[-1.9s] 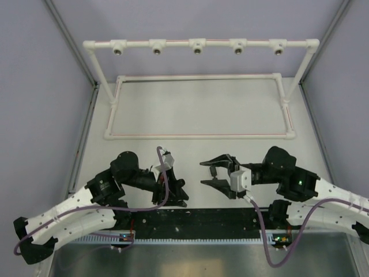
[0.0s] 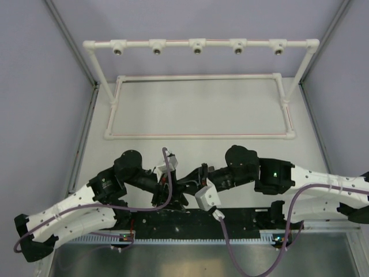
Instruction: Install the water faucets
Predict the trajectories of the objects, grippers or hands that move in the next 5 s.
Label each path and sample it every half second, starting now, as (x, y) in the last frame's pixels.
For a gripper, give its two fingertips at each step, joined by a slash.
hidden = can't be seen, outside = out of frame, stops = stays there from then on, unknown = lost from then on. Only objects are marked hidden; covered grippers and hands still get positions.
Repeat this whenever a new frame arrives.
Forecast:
black faucet body: (176, 187) (173, 185) (167, 179) (167, 177) (167, 177) (167, 177) (168, 179) (169, 182) stops
robot's left gripper: (188, 203)/(186, 209) (183, 189)/(182, 199) (178, 177)/(179, 188) (177, 176)/(178, 184) (176, 177)/(177, 184) (176, 178)/(177, 185) (177, 179)/(178, 187) (178, 184)/(178, 192) (179, 186)/(179, 193) stops
robot's right gripper: (179, 189)/(177, 185) (176, 190)/(175, 185) (171, 182)/(171, 177) (168, 178)/(169, 173) (169, 179)/(170, 175) (170, 179)/(171, 175) (173, 182)/(174, 173) (174, 179)/(175, 169) (173, 186)/(174, 175) (173, 186)/(173, 177) (173, 185)/(173, 180)

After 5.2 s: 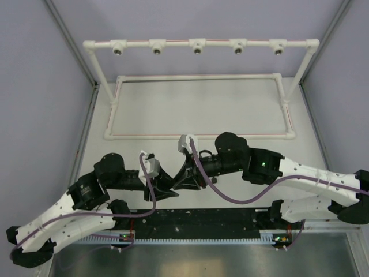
black faucet body: (169, 184) (170, 183) (171, 183) (172, 182) (171, 181) (171, 181) (172, 181) (172, 180) (172, 178) stops
robot's left gripper: (179, 184)/(179, 194) (178, 184)/(179, 192) (180, 185)/(180, 192) (181, 185)/(181, 192) (179, 183)/(180, 190) (180, 182)/(180, 189) (183, 185)/(183, 192) (184, 183)/(184, 190) (184, 182)/(184, 189) (185, 179)/(185, 187) (186, 177)/(186, 185)
robot's right gripper: (173, 186)/(173, 181) (174, 186)/(174, 182) (178, 186)/(179, 174) (177, 171)/(177, 170) (179, 177)/(179, 176) (180, 184)/(180, 183) (180, 185)/(180, 184) (180, 181)/(181, 180) (180, 179)/(180, 179) (180, 177)/(180, 177) (181, 176)/(181, 175)

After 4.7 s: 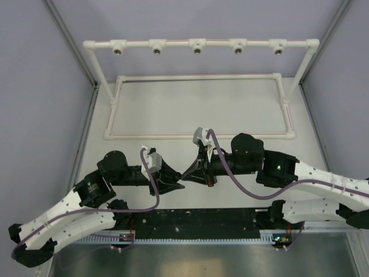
black faucet body: (172, 176) (172, 175) (177, 184) (176, 185) (175, 185) (175, 185) (175, 185) (174, 185) (172, 182) (171, 180) (170, 179)
robot's left gripper: (185, 179)/(185, 186) (186, 177)/(186, 185) (185, 187)/(185, 194) (185, 191)/(184, 198) (184, 190)/(184, 197) (184, 189)/(184, 197) (184, 188)/(184, 195) (184, 189)/(183, 196) (184, 182)/(184, 194) (182, 178)/(182, 197) (184, 179)/(184, 194)
robot's right gripper: (181, 177)/(181, 176) (181, 176)/(181, 174) (181, 174)/(183, 158) (182, 188)/(182, 171) (180, 191)/(180, 177) (178, 189)/(178, 180) (178, 190)/(178, 181) (178, 186)/(178, 184) (177, 181)/(177, 179) (179, 176)/(179, 174) (177, 178)/(177, 176)

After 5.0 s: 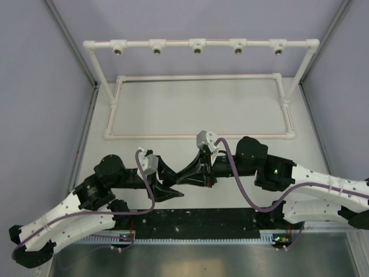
robot's left gripper: (184, 180)/(184, 194) (185, 184)/(184, 192) (186, 183)/(185, 191) (184, 178)/(184, 186) (183, 177)/(184, 185) (183, 179)/(183, 187) (183, 182)/(183, 189) (183, 180)/(184, 188) (181, 179)/(182, 186) stops
robot's right gripper: (177, 178)/(177, 176) (176, 179)/(176, 177) (178, 179)/(178, 177) (179, 177)/(179, 175) (179, 177)/(179, 175) (179, 178)/(180, 177) (180, 180)/(180, 179) (185, 172)/(189, 158) (205, 159)/(213, 155) (210, 172)/(220, 169) (210, 175)/(218, 173)

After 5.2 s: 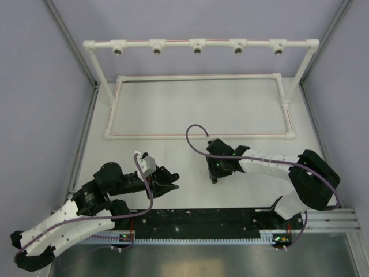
black faucet body: (168, 176) (167, 176) (166, 175) (166, 168) (166, 154) (169, 148) (174, 146) (176, 145) stops
dark metal cylindrical faucet part: (213, 173) (213, 173) (213, 173) (211, 157) (208, 129) (202, 121) (197, 123) (193, 125) (191, 127) stops
robot's left gripper: (177, 179)/(179, 186) (175, 178)/(177, 185) (175, 178)/(177, 184) (173, 171)/(176, 177) (171, 153)/(176, 157) (174, 144)/(179, 149) (178, 143)/(184, 148) stops
robot's right gripper: (211, 177)/(219, 175) (210, 179)/(217, 177) (213, 180)/(217, 179) (206, 166)/(210, 165) (202, 127)/(204, 129) (195, 123)/(197, 126) (190, 127)/(192, 130) (186, 128)/(189, 130) (184, 130)/(187, 133) stops

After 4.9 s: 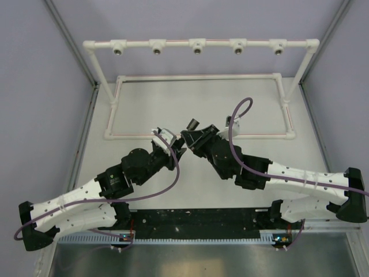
black faucet body: (177, 145) (177, 145) (176, 147) (172, 148) (172, 151) (172, 154) (173, 157) (175, 161) (175, 164) (173, 166) (170, 164)
dark metal cylindrical faucet part: (190, 128) (190, 128) (189, 130) (185, 132) (186, 135) (189, 141) (189, 145) (192, 151) (195, 158) (195, 162) (195, 164)
robot's left gripper: (179, 143)/(185, 148) (179, 144)/(185, 148) (179, 145)/(184, 149) (177, 146)/(182, 150) (181, 149)/(185, 153) (184, 153)/(186, 158) (187, 157)/(188, 163) (188, 163)/(187, 170) (189, 168)/(186, 175) (189, 171)/(186, 178) (183, 167)/(181, 174)
robot's right gripper: (183, 133)/(186, 135) (183, 134)/(186, 136) (182, 136)/(185, 137) (178, 137)/(181, 138) (178, 141)/(181, 140) (181, 147)/(183, 144) (182, 152)/(182, 148) (183, 160)/(183, 154) (186, 166)/(185, 160) (186, 169)/(185, 162) (182, 171)/(182, 163)

